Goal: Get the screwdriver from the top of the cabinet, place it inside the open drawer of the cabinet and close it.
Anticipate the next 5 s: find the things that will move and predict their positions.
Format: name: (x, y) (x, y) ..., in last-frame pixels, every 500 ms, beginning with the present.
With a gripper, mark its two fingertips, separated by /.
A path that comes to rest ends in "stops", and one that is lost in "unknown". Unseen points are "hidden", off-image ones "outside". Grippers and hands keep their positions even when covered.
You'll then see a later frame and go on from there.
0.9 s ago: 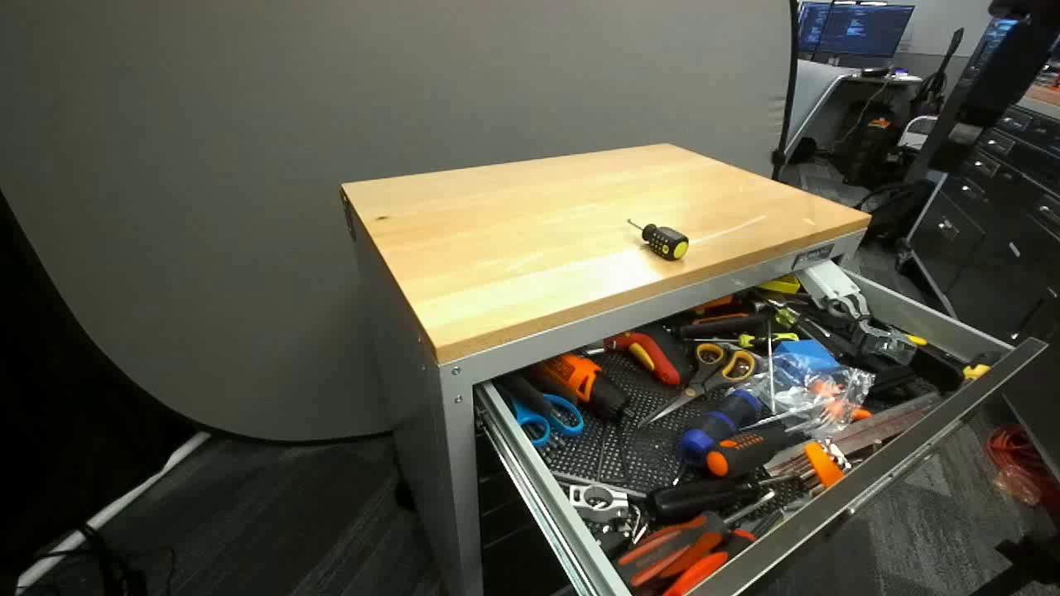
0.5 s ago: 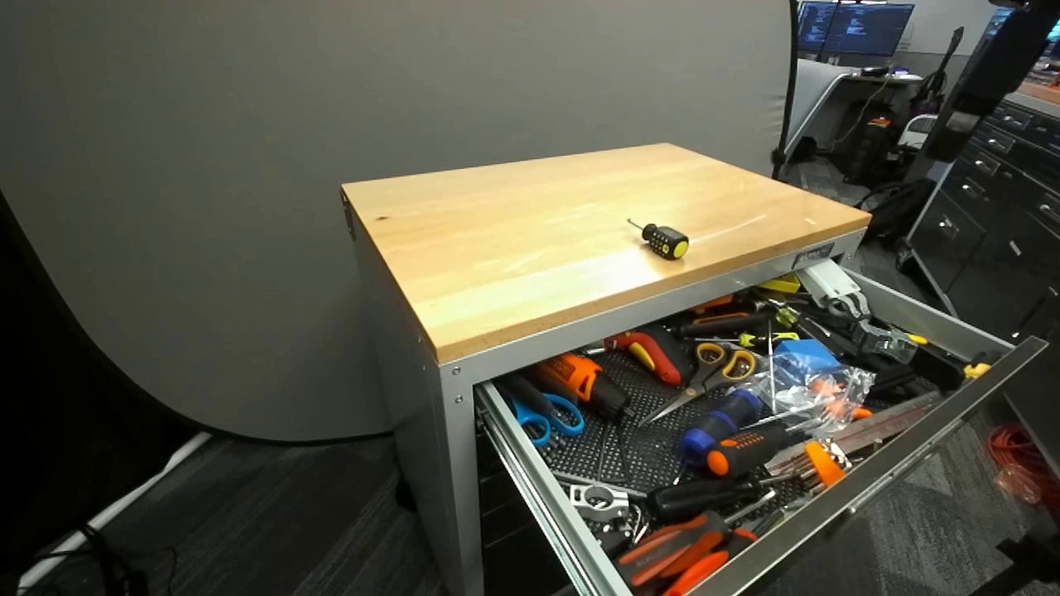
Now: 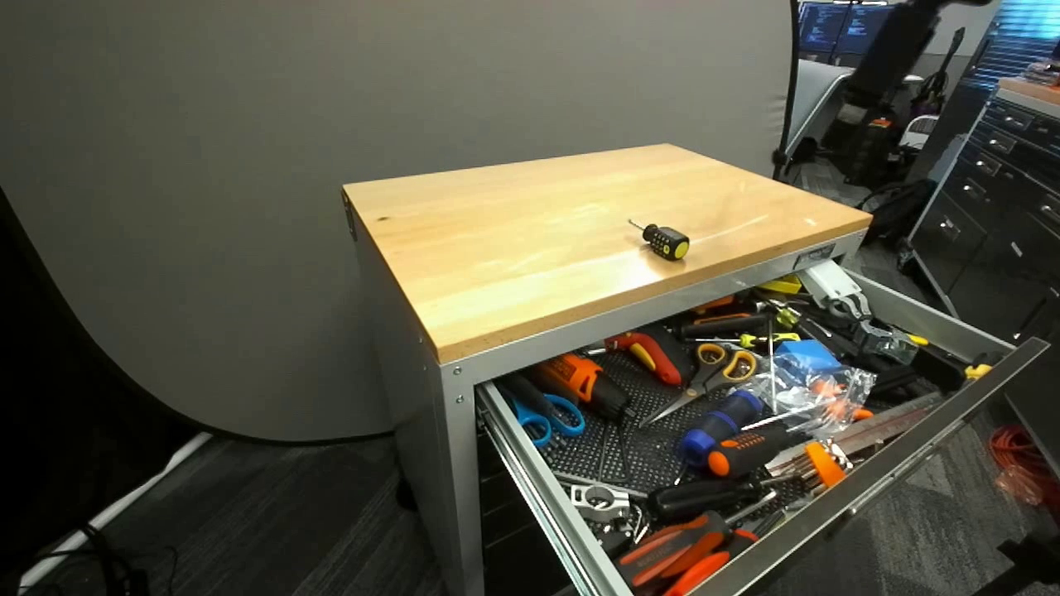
stubby black and yellow screwdriver: (662, 240) (662, 240) (662, 240) (662, 240) (669, 239) (696, 239) (755, 250) (751, 331) (749, 369) stops
gripper: (847, 134)/(832, 150) (744, 149)/(708, 173) (712, 197)/(672, 222) (687, 223)/(656, 242) (681, 229)/(666, 238) (709, 226)/(694, 235) (776, 245)/(762, 256) (852, 319)/(839, 332) (891, 326)/(879, 342) (982, 302)/(950, 331) outside/(1023, 383)

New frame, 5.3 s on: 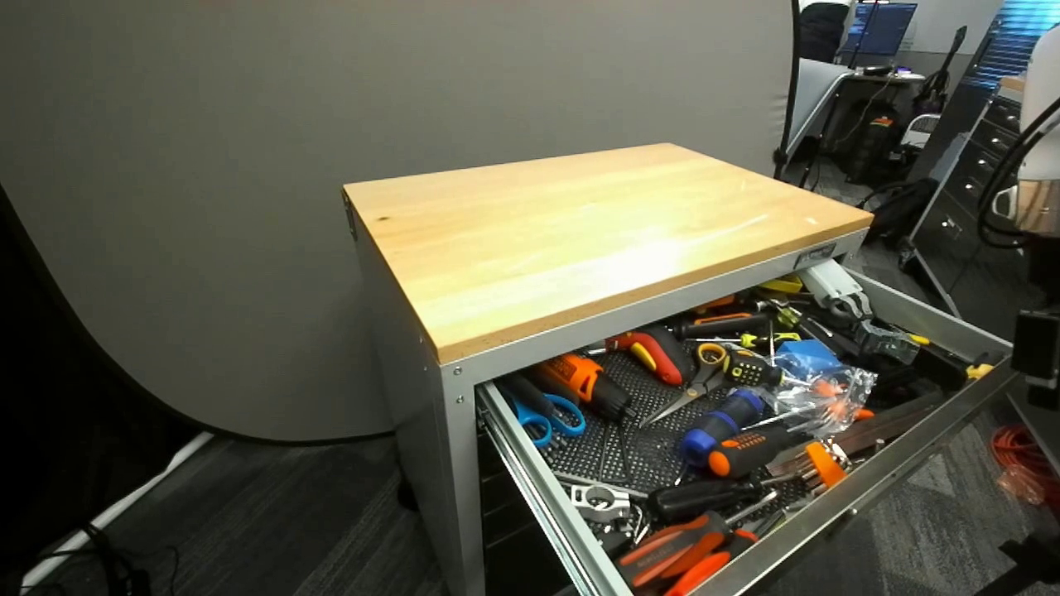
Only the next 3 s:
stubby black and yellow screwdriver: (749, 369) (745, 366) (708, 338) hidden hidden hidden hidden
metal tool drawer with black front: (754, 422) (749, 418) (711, 386) (685, 364) (667, 347) (675, 346) (682, 344)
gripper: outside/(1048, 406) (1028, 402)/(1005, 415) (943, 383)/(939, 384) (852, 340)/(848, 342) (771, 302)/(767, 304) (812, 201)/(808, 203) (857, 138)/(843, 155)

